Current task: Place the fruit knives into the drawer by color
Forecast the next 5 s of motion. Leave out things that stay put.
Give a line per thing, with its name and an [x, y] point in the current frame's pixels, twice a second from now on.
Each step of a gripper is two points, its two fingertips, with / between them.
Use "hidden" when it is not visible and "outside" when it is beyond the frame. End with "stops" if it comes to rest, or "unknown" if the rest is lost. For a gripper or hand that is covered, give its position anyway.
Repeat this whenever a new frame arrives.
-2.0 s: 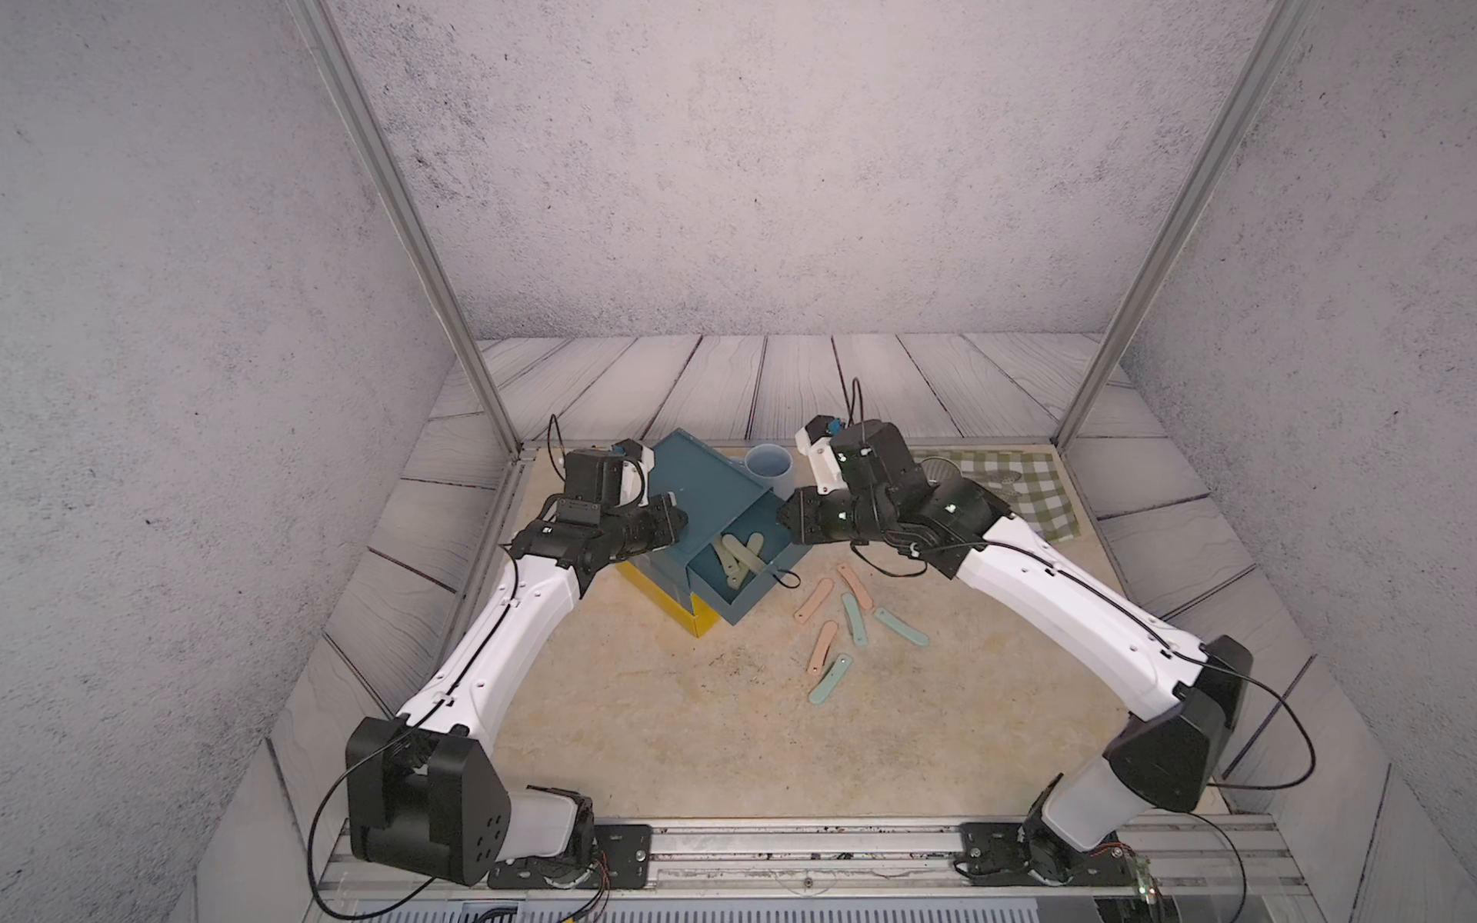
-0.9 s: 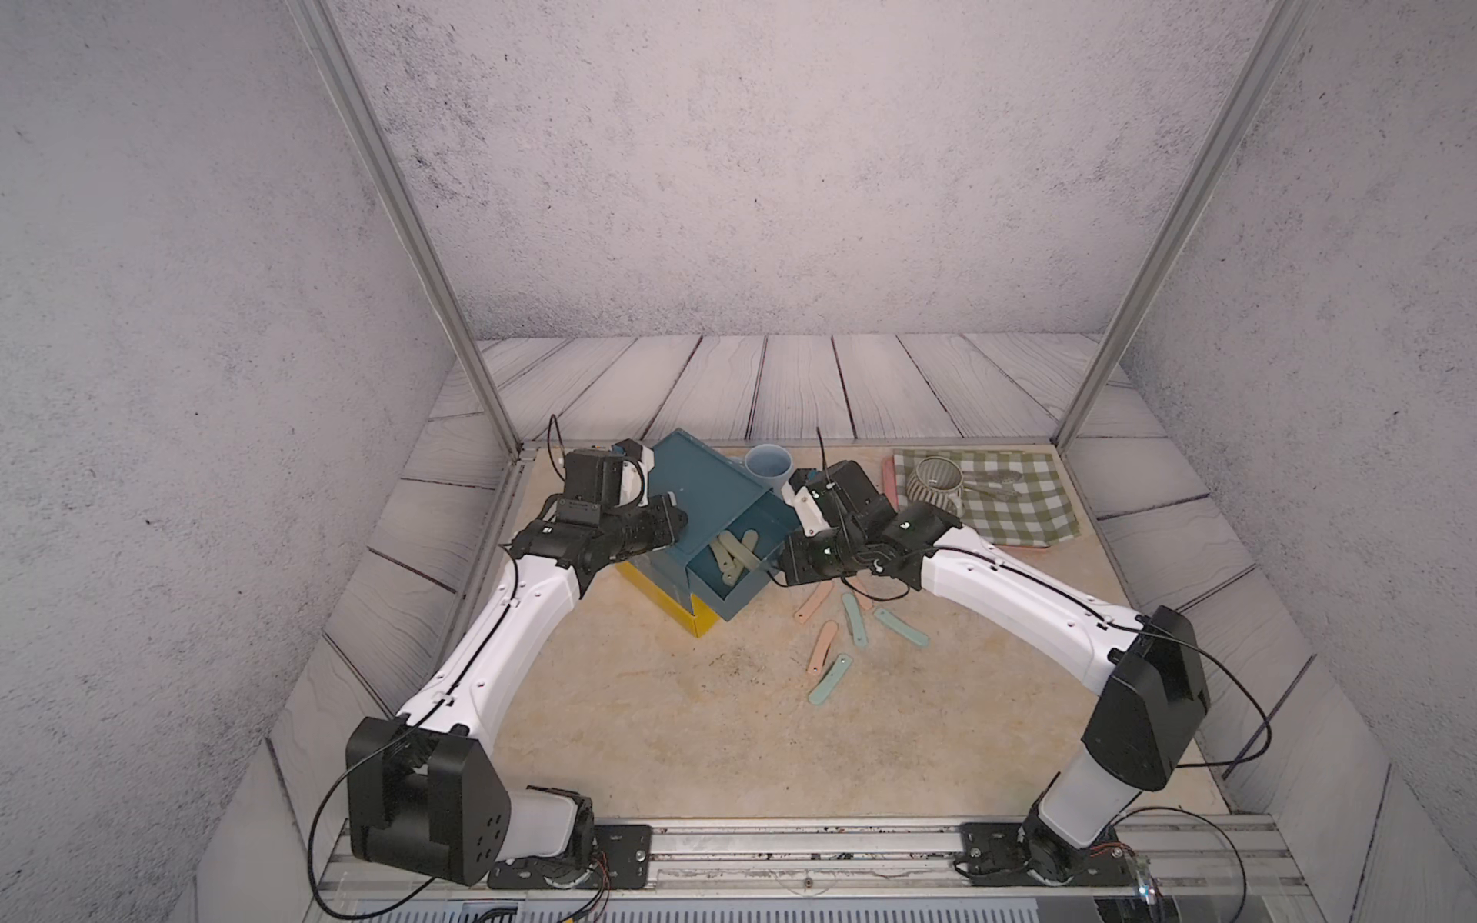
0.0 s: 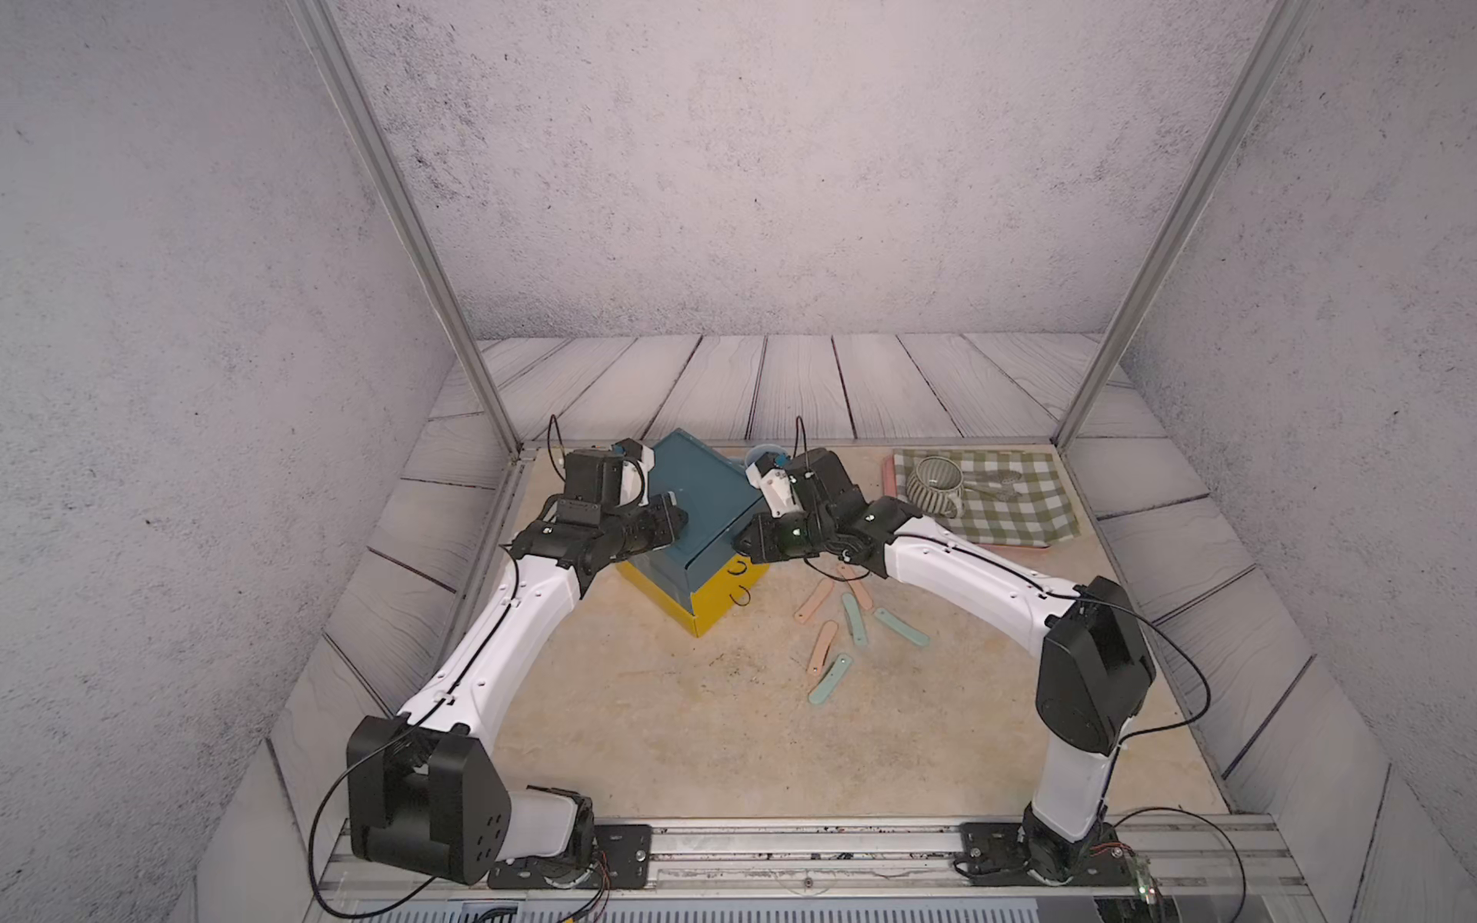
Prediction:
yellow drawer: [709, 551] [709, 551] [709, 551] [709, 551] [709, 551] [710, 552] [721, 561] [734, 571] stops
right gripper: [734, 538]/[736, 547] [720, 535]/[722, 542] [752, 562]/[755, 569] [750, 573]/[753, 583] [736, 569]/[740, 579] [735, 569]/[739, 575] [751, 576]/[753, 580] [768, 586]/[771, 592] [778, 594]/[782, 603] [820, 602]/[829, 610] [849, 614]/[866, 618]

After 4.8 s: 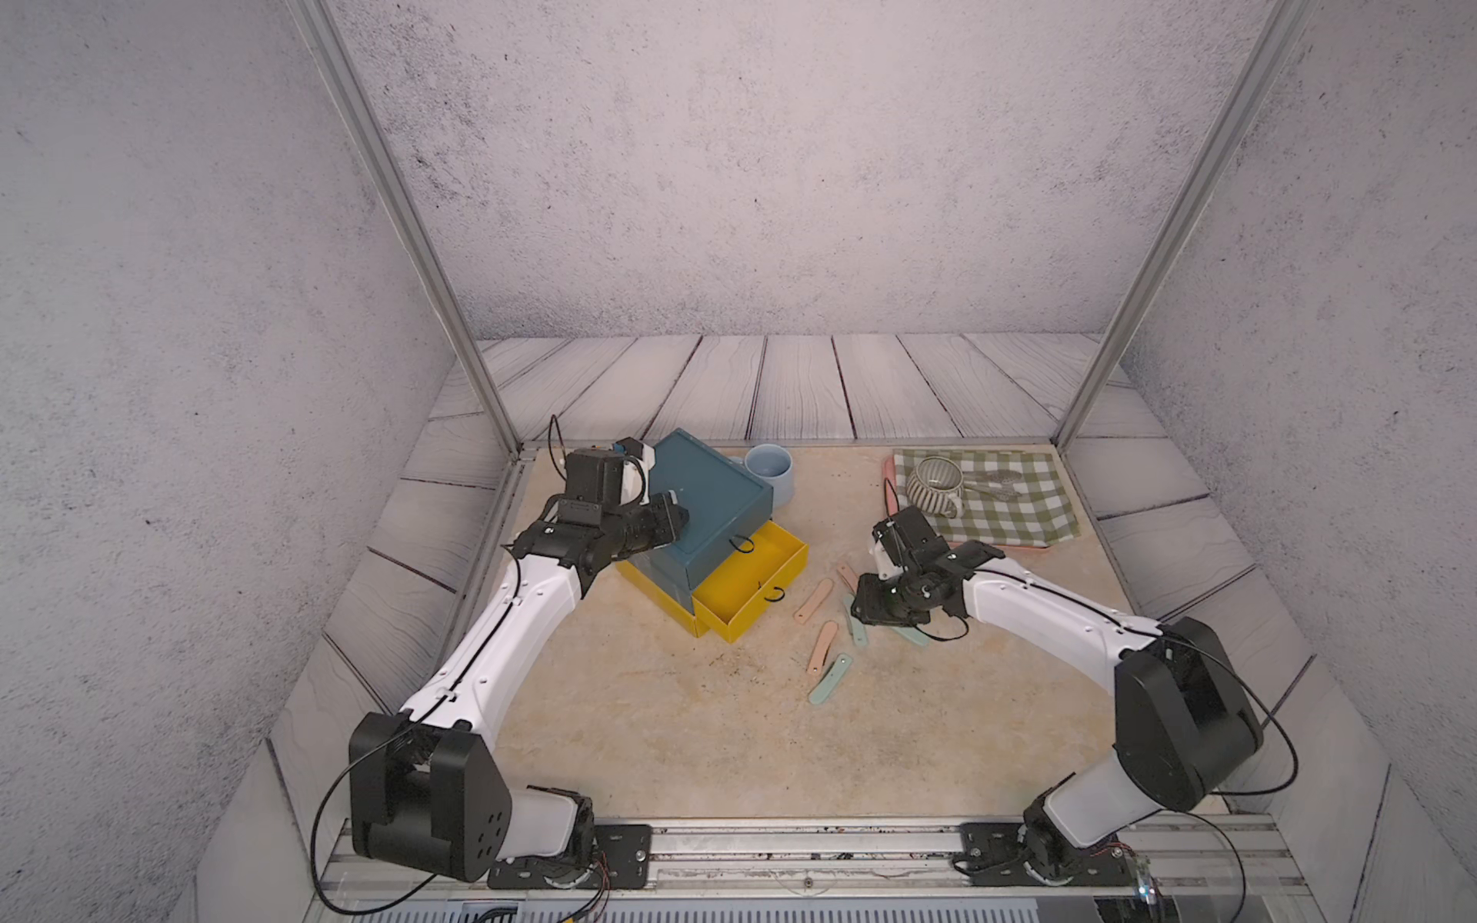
mint green fruit knife: [854, 618] [854, 618] [854, 618] [859, 618] [862, 623] [863, 626] [840, 605] [817, 585] [789, 565] [771, 565] [734, 568]
right gripper: [849, 607]/[863, 614] [849, 625]/[870, 625] [845, 625]/[868, 621] [852, 632]/[868, 621] [855, 634]/[869, 625] [856, 634]/[868, 628] [832, 609]/[844, 607] [808, 583]/[820, 585] [780, 556]/[792, 563] [764, 554]/[775, 561] [759, 554]/[775, 568]

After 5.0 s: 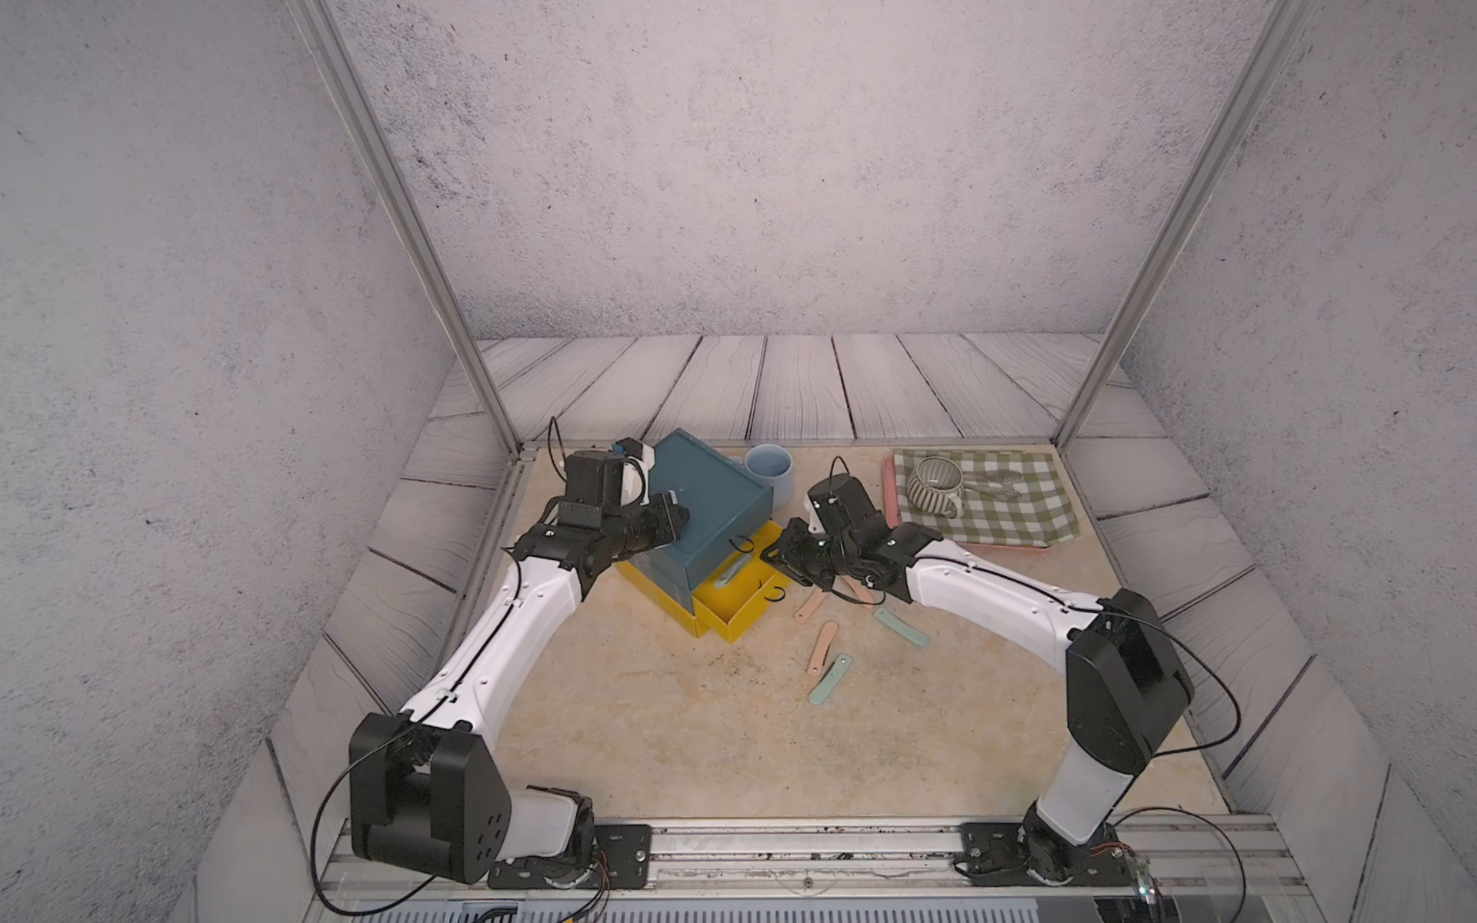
right gripper: [759, 554]/[775, 568] [811, 565]/[826, 576] [862, 577]/[876, 584] [880, 605]/[898, 606] [889, 630]/[909, 625] [891, 630]/[909, 625] [893, 630]/[909, 625] [893, 632]/[909, 628] [891, 636]/[907, 631] [889, 644]/[905, 639] [883, 629]/[898, 626]

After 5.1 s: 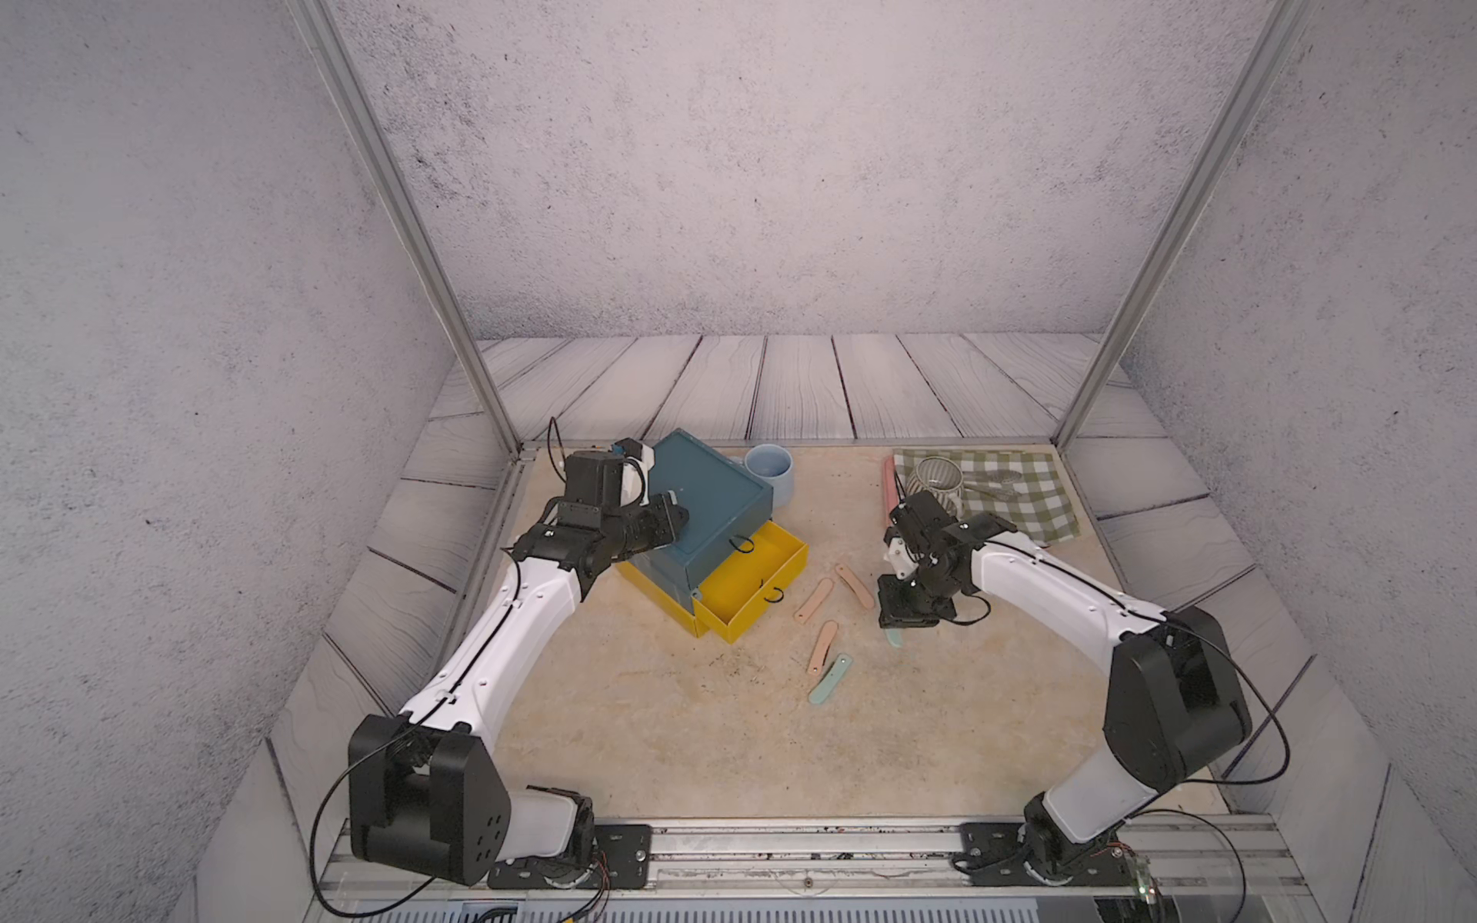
mint green fruit knife: [891, 616] [830, 575] [790, 552] [773, 551] [764, 555] [756, 558] [754, 559] [748, 575] stops
right gripper: [882, 623]/[895, 621] [820, 579]/[834, 582] [781, 552]/[793, 557] [764, 551]/[777, 555] [755, 555]/[769, 559] [747, 558]/[761, 562] [745, 558]/[760, 566] [747, 558]/[767, 570] [802, 562]/[818, 574] [844, 647]/[863, 658] [834, 656]/[855, 666]

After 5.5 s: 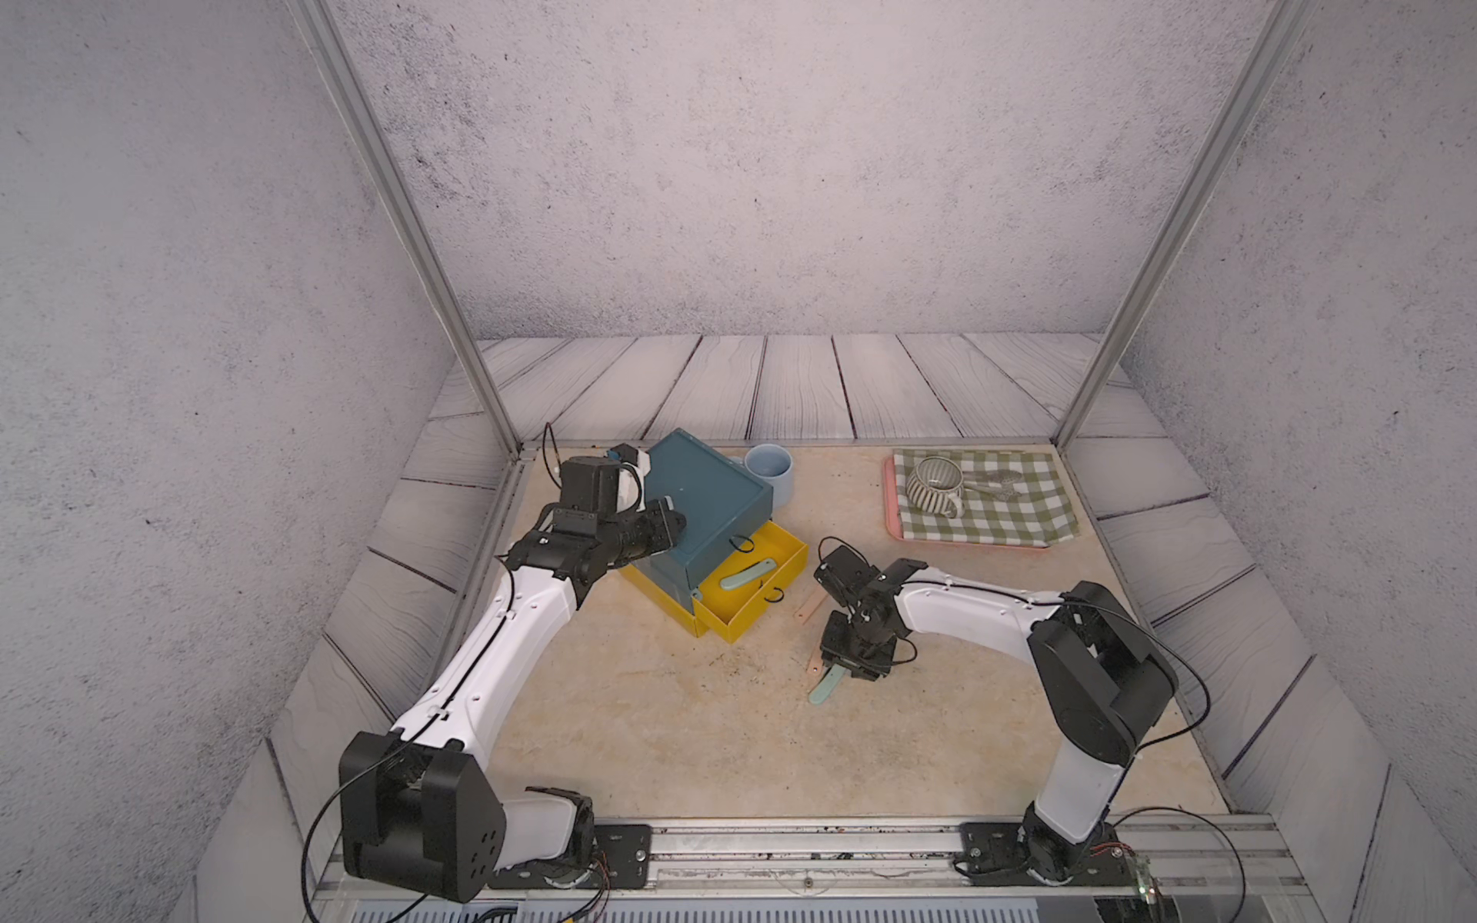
mint green fruit knife: [828, 681] [828, 681] [835, 683] [847, 687] [852, 688] [845, 662] [808, 586] [781, 572] [766, 566] [758, 567] [749, 580]
right gripper: [824, 665]/[847, 674] [817, 674]/[842, 681] [826, 678]/[845, 683] [838, 680]/[856, 685] [842, 681]/[859, 685] [835, 658]/[852, 662] [798, 581]/[815, 586] [770, 565]/[786, 572] [756, 557]/[772, 564] [749, 558]/[765, 565] [744, 558]/[764, 569]

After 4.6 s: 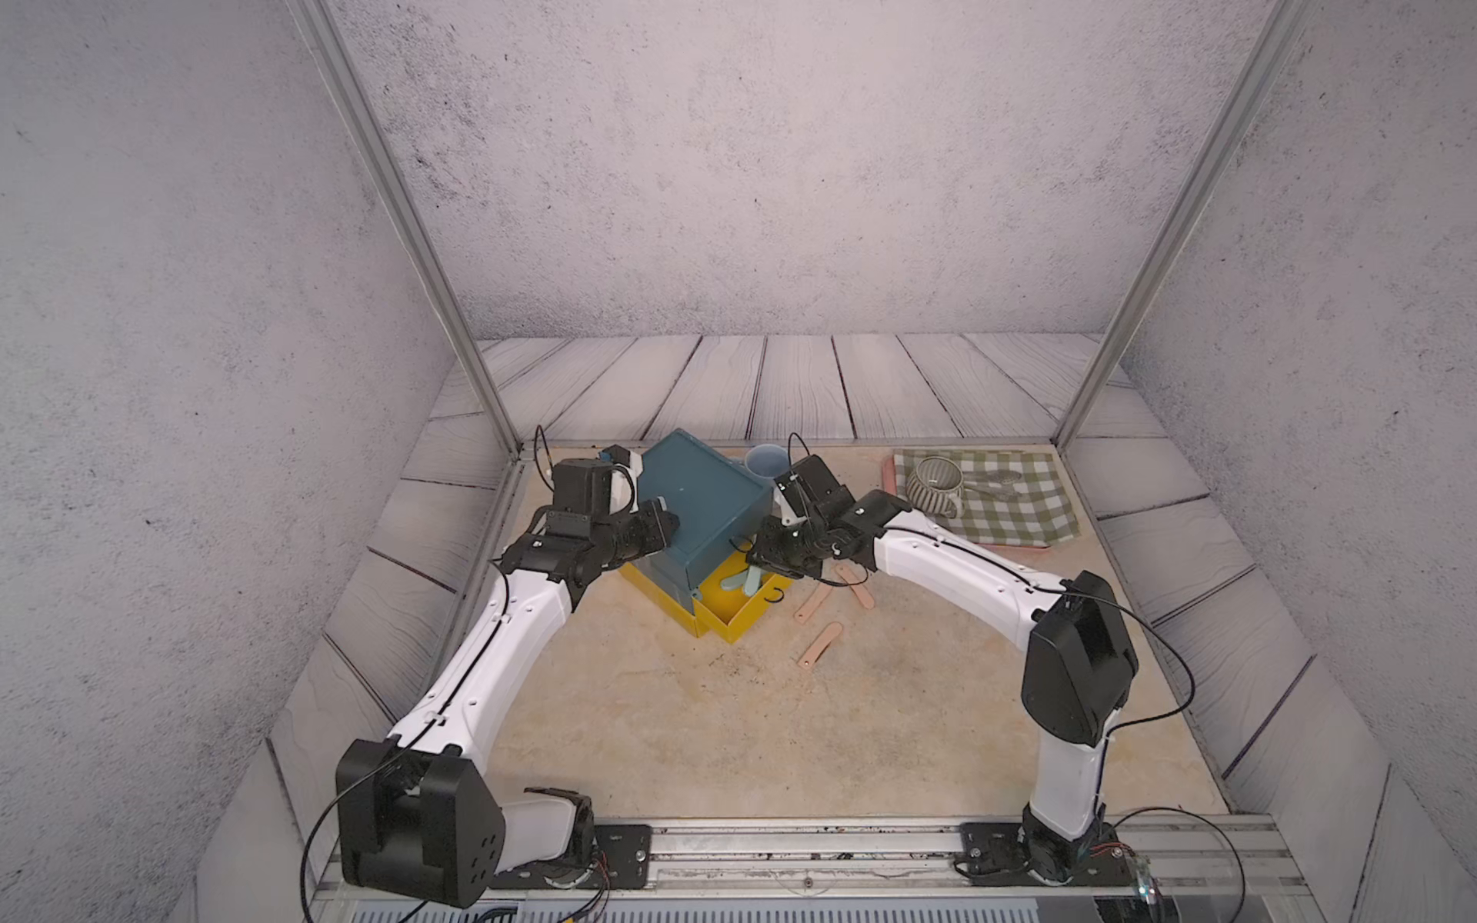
yellow drawer: [743, 577] [743, 577] [743, 577] [743, 577] [743, 577] [727, 564] [710, 551] stops
right gripper: [748, 558]/[764, 565] [743, 558]/[764, 570] [752, 558]/[773, 570] [796, 579]/[815, 588] [790, 590]/[804, 595] [769, 578]/[780, 584] [746, 565]/[755, 571] [740, 568]/[746, 576] [745, 585]/[749, 593] stops

